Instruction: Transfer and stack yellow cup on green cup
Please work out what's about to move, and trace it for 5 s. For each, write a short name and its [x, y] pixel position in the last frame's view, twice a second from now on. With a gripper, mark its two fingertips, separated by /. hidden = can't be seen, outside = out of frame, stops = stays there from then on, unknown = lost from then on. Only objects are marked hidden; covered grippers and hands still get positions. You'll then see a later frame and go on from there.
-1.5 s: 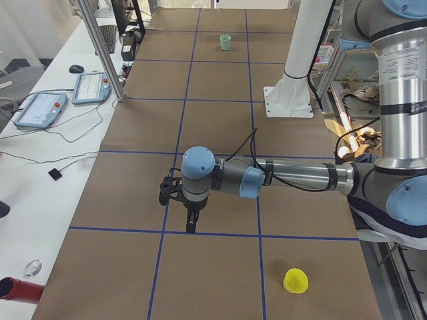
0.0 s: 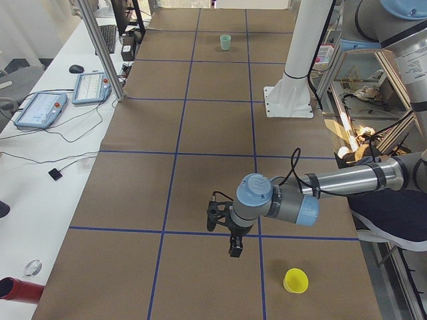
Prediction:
robot's left gripper: [232, 252]/[232, 227] [234, 256]/[224, 232] [238, 280]/[216, 260] [248, 297]/[218, 285] [259, 283]/[227, 285] [283, 254]/[257, 267] [289, 253]/[270, 269] [289, 246]/[273, 263] [292, 250]/[277, 268] [295, 261]/[280, 279] [298, 268]/[283, 287]

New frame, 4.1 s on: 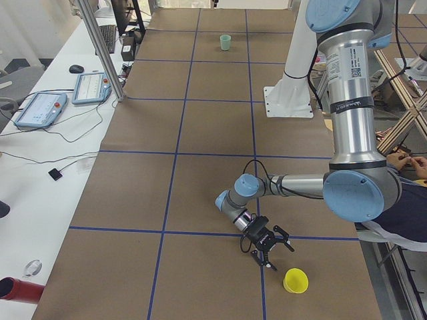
yellow cup: [296, 281] [296, 281] [296, 281] [296, 282] [297, 283] [297, 283] [302, 286] [307, 296] [288, 299] [221, 281] [154, 262]
robot's left gripper: [293, 253]/[278, 271] [295, 262]/[280, 280] [299, 271]/[284, 290] [300, 274]/[286, 294] [306, 277]/[293, 298] [308, 276]/[296, 297] [311, 283]/[302, 298] [329, 294]/[318, 311] [310, 315]/outside outside [160, 286]/[145, 273]

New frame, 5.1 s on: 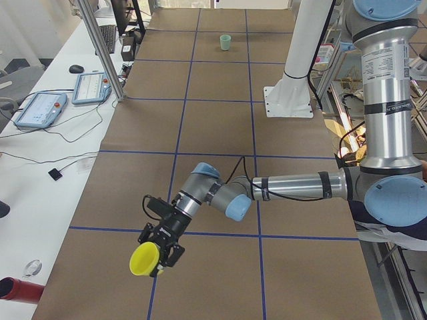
yellow cup: [145, 259] [137, 195] [130, 130] [152, 99] [179, 79] [195, 71] [208, 65] [208, 65] [209, 64] stops
robot's left gripper: [150, 276]/[136, 262] [107, 202]/[105, 187] [118, 140]/[124, 128] [149, 92]/[160, 85] [175, 81]/[188, 77] [200, 71]/[212, 69] [203, 66]/[215, 64] [203, 67]/[215, 65] [204, 65]/[215, 64] [205, 64]/[217, 63] [206, 63]/[218, 62]
robot's right gripper: [217, 2]/outside [216, 1]/outside [212, 0]/outside [206, 0]/outside [197, 12]/[194, 9] [190, 23]/[189, 21] [197, 39]/[197, 37] [207, 49]/[207, 47] [213, 56]/[213, 54] stops

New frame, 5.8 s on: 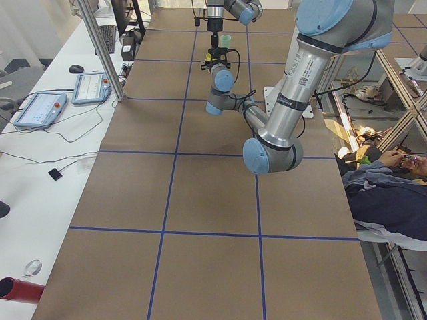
yellow cup: [211, 62] [211, 63] [211, 64] [211, 65] [211, 65] [211, 64] [210, 63] [203, 59] [195, 52] [185, 40] [184, 35]
robot's left gripper: [207, 61]/[219, 61] [207, 62]/[219, 63] [206, 65]/[218, 65] [206, 66]/[218, 66] [206, 65]/[218, 65] [205, 64]/[219, 64] [204, 65]/[220, 65] [201, 64]/[217, 64] [189, 71]/[205, 68] [173, 98]/[186, 92] [162, 136]/[175, 128]
robot's right gripper: [214, 59]/[214, 57] [215, 60]/[214, 59] [215, 61]/[215, 60] [215, 62]/[214, 61] [214, 62]/[214, 62] [213, 60]/[213, 60] [211, 57]/[211, 57] [207, 54]/[207, 54] [195, 44]/[195, 44] [187, 34]/[187, 34] [184, 28]/[185, 28]

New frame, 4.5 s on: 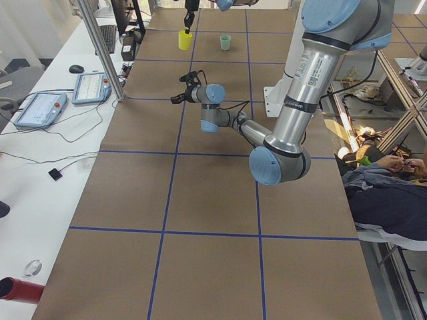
yellow cup: [185, 40] [184, 35] [187, 30] [199, 26] [210, 22] [219, 25] [224, 28] [225, 30] [226, 31] [226, 35] [226, 39]
robot's left gripper: [172, 100]/[185, 93] [162, 137]/[175, 129] [161, 166]/[173, 154] [169, 191]/[178, 173] [174, 206]/[184, 186] [174, 206]/[185, 187] [182, 212]/[191, 191] [188, 215]/[195, 194] stops
robot's right gripper: [187, 33]/[187, 33] [184, 28]/[184, 27] [185, 23]/[185, 23] [192, 16]/[193, 16] [209, 14]/[209, 14] [221, 17]/[221, 17] [224, 23]/[224, 23] stops

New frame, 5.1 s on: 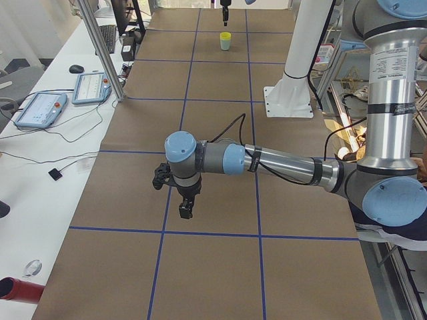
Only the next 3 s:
robot's left gripper: [190, 216]/[197, 194] [192, 220]/[198, 198] [201, 233]/[207, 210] [208, 238]/[213, 214] [209, 239]/[214, 215] [209, 240]/[214, 216] [211, 242]/[216, 218]
robot's right gripper: [225, 26]/[224, 22] [217, 23]/[216, 18] [213, 7]/[211, 1] [221, 3]/outside [226, 2]/outside stops

